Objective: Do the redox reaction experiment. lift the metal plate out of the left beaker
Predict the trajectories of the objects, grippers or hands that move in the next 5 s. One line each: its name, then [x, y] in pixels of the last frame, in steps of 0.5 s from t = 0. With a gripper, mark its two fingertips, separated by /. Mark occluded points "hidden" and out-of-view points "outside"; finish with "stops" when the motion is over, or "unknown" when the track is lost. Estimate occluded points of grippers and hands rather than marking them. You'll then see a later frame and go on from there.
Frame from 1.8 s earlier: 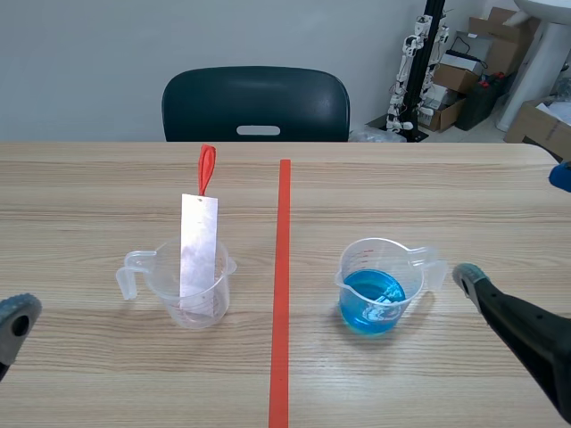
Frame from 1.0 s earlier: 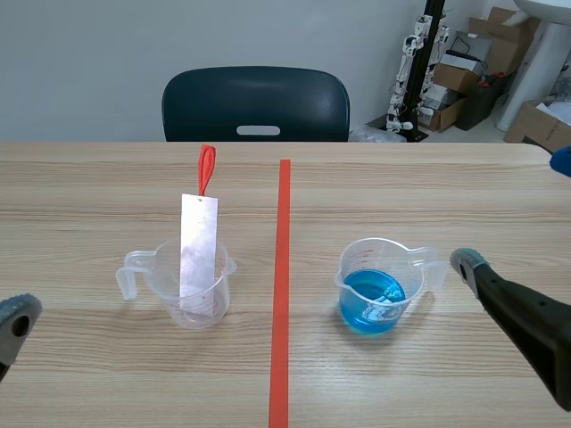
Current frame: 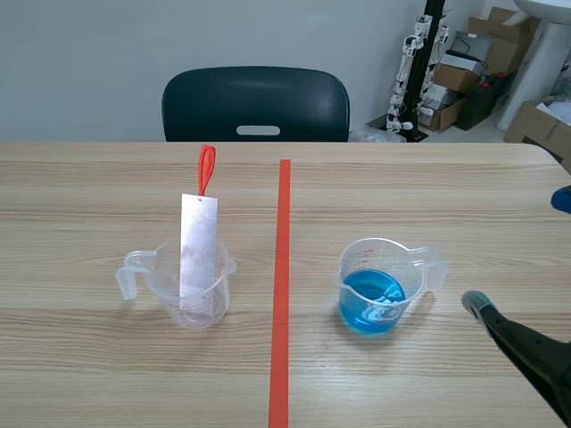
robot's left gripper: outside outside outside outside/[51, 423] stops
robot's right gripper: [483, 298]/[568, 206] [509, 210]/outside [458, 194]/[528, 91] [483, 160]/[550, 73] [475, 176]/[535, 87] [471, 169]/[531, 80] [471, 164]/[532, 74] [470, 163]/[531, 73] [471, 147]/[534, 55] [472, 145]/[536, 55] [499, 125]/outside

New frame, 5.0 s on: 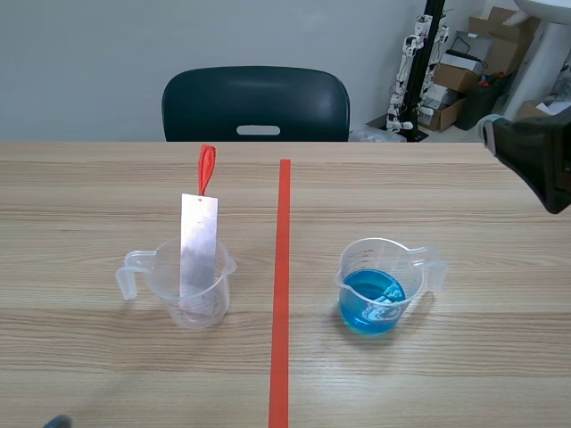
robot's right gripper: [499, 125]/outside [419, 174]/[494, 119] [381, 199]/[436, 120] [398, 181]/[459, 117] [379, 196]/[435, 135] [332, 231]/[377, 161] [234, 264]/[281, 191] [262, 211]/[312, 166] [224, 200]/[276, 160] [213, 209]/[266, 174] [197, 212]/[252, 179]

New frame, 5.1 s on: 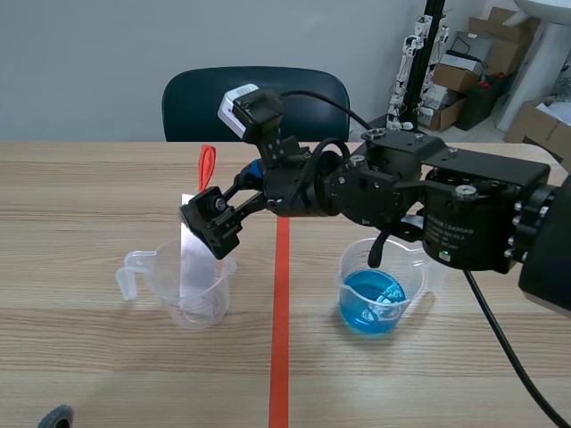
metal plate with red loop: [198, 252] [198, 252] [198, 252] [196, 252] [195, 251] [196, 250] [197, 250] [197, 250] [191, 248] [183, 245] [175, 242]
robot's right gripper: [192, 210]/[248, 177] [195, 211]/[237, 190] [187, 228]/[223, 207] [198, 220]/[213, 212] [201, 209]/[203, 208] [200, 211]/[202, 209] [186, 217]/[215, 193] [184, 215]/[213, 192] [197, 205]/[199, 203] [181, 217]/[182, 216] [204, 213]/[205, 212]

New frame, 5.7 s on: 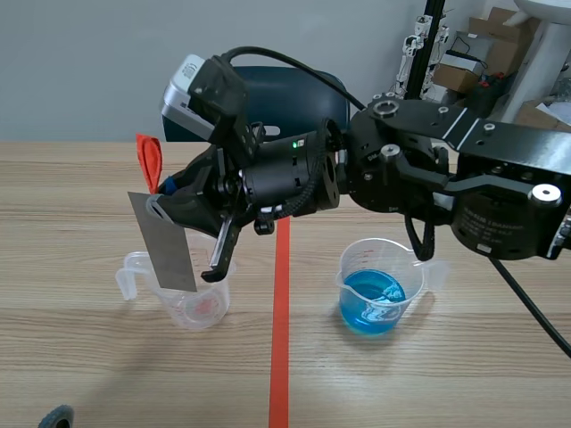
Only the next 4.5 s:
metal plate with red loop: [164, 236] [154, 189] [143, 141] [134, 105] [133, 113] [137, 119] stops
robot's right gripper: [164, 201]/[165, 199] [155, 91]/[157, 90] [130, 77]/[131, 77] [133, 35]/[135, 35] [132, 43]/[133, 42] [135, 50]/[137, 50] stops

